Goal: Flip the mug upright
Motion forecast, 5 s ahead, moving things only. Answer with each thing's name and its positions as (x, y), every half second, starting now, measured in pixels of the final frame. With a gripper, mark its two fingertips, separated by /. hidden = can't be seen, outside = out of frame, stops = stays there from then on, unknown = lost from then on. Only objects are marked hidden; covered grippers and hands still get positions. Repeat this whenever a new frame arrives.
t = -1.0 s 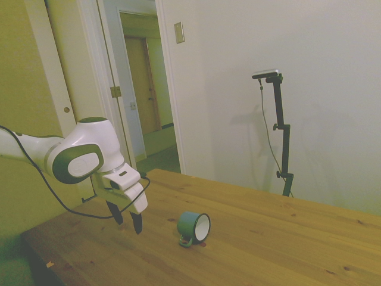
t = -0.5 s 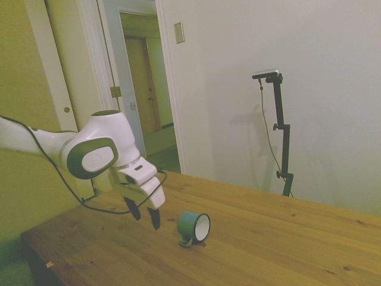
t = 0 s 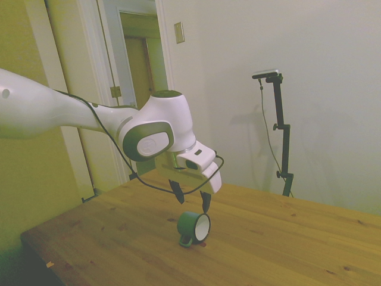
green enamel mug: (193, 228) (193, 228) (193, 228) (193, 228) (188, 227) (184, 226) (186, 223) (189, 223) (192, 224) (194, 228) (195, 231)
gripper: (205, 210)/(184, 201) (207, 222)/(186, 210) (201, 226)/(182, 212) (191, 224)/(174, 209) (186, 221)/(169, 205) (180, 220)/(169, 209) (177, 217)/(173, 212) (181, 205)/(181, 205) (181, 217)/(181, 217) (184, 227)/(184, 227) (184, 227)/(184, 227)

